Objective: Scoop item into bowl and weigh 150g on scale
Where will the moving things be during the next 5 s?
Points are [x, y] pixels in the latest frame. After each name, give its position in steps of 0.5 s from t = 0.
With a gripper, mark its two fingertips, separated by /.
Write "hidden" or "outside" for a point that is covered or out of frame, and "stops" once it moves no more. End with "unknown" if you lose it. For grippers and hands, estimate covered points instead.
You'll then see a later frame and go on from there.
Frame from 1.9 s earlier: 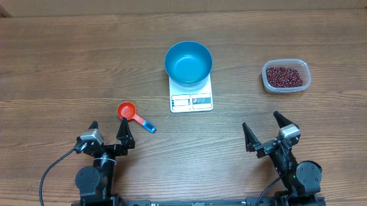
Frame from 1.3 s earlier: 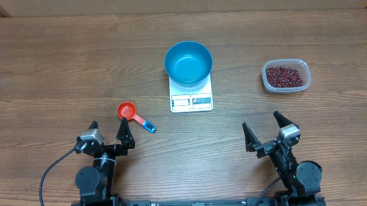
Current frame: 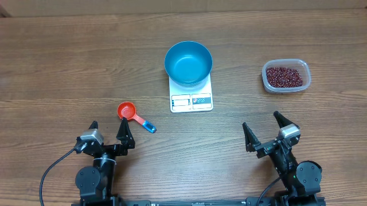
robot's left gripper: [97, 122]/[125, 119] [97, 122]/[124, 119] [97, 122]/[124, 119] [97, 122]/[124, 119] [104, 122]/[130, 121] [96, 123]/[124, 119] [98, 118]/[126, 108] [113, 107]/[140, 99] [121, 114]/[145, 104] [126, 126]/[148, 110] [128, 122]/[147, 108]

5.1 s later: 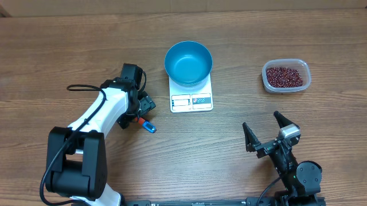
red measuring scoop with blue handle tip: [135, 116] [138, 115] [139, 116] [139, 116] [140, 115] [140, 114] [141, 113] [141, 112] [143, 110] [147, 102] [163, 100]
robot's left gripper: [129, 122]/[147, 108] [131, 117]/[146, 106] [135, 118]/[150, 108] [136, 119]/[150, 109] [134, 120]/[146, 111] [136, 117]/[145, 111] [138, 116]/[143, 112] [140, 114]/[143, 112] [142, 112]/[145, 111] [148, 103]/[150, 101] [163, 95]/[165, 93]

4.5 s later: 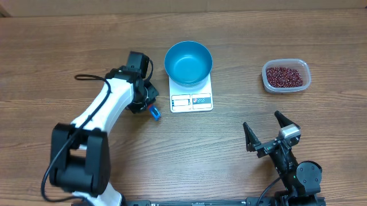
red measuring scoop with blue handle tip: [147, 102] [163, 100] [179, 99] [186, 97] [186, 97] [186, 96] [188, 96] [189, 96] [190, 96] [192, 97] [224, 86]
robot's left gripper: [148, 103]/[150, 101] [163, 95]/[165, 93] [186, 98]/[188, 95] [189, 98]/[191, 95] [190, 97]/[191, 94] [190, 96]/[192, 93] [195, 97]/[196, 93] [198, 98]/[199, 95] [199, 99]/[200, 95] [196, 102]/[207, 85] [195, 79]/[219, 76]
robot's right gripper: [246, 123]/[275, 112] [243, 124]/[268, 114] [246, 122]/[257, 120] [241, 129]/[249, 122] [233, 128]/[244, 118] [214, 114]/[227, 106] [195, 109]/[211, 100] [197, 100]/[204, 96] [198, 99]/[201, 97] [201, 100]/[201, 100] [231, 90]/[231, 90]

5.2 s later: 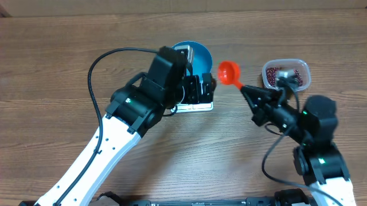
red measuring scoop with blue handle tip: [237, 82] [251, 83] [266, 84] [275, 84] [276, 81] [276, 81] [276, 81] [276, 84] [275, 85] [275, 85] [285, 76]
robot's left gripper: [181, 84]/[212, 83] [174, 95]/[200, 97] [192, 103]/[192, 103] [198, 99]/[198, 99] [195, 99]/[195, 99] [195, 98]/[195, 98] [198, 94]/[198, 94] [181, 102]/[181, 102] [174, 101]/[175, 101] [160, 97]/[189, 105] [160, 97]/[189, 105]
robot's right gripper: [246, 88]/[246, 88] [268, 93]/[268, 93] [277, 91]/[277, 91] [279, 87]/[279, 87] [279, 86]/[279, 86] [279, 86]/[279, 86] [279, 87]/[279, 87] [278, 89]/[278, 89] [278, 90]/[278, 90] [278, 90]/[278, 90] [285, 78]/[285, 78]

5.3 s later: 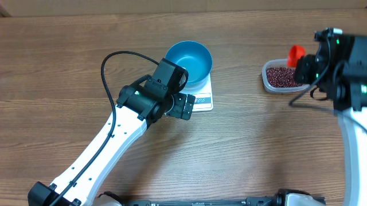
red measuring scoop with blue handle tip: [299, 62] [299, 78] [297, 78] [295, 79] [292, 79] [290, 77] [291, 76] [289, 76] [289, 76] [289, 77] [291, 79]
robot's right gripper: [301, 63]/[301, 63] [303, 73]/[303, 73] [298, 74]/[298, 74] [294, 75]/[294, 75] [287, 75]/[287, 75] [281, 78]/[281, 78] [285, 78]/[285, 78] [283, 78]/[283, 78] [283, 78]/[283, 78] [283, 78]/[283, 78] [289, 81]/[289, 81]

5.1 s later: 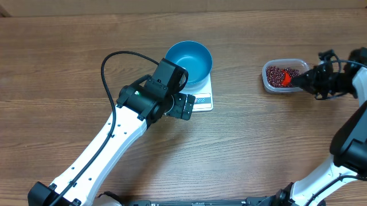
red measuring scoop with blue handle tip: [292, 80] [292, 80] [290, 80] [294, 78] [297, 76] [296, 75] [296, 72] [292, 69] [279, 65] [232, 52] [207, 51]
robot's right gripper: [292, 82]/[292, 82] [293, 82]/[293, 82] [291, 82]/[291, 82] [292, 82]/[292, 82] [302, 80]/[302, 80] [301, 79]/[301, 79] [301, 76]/[301, 76] [301, 74]/[301, 74] [283, 70]/[283, 70] [239, 54]/[239, 54] [211, 52]/[211, 52]

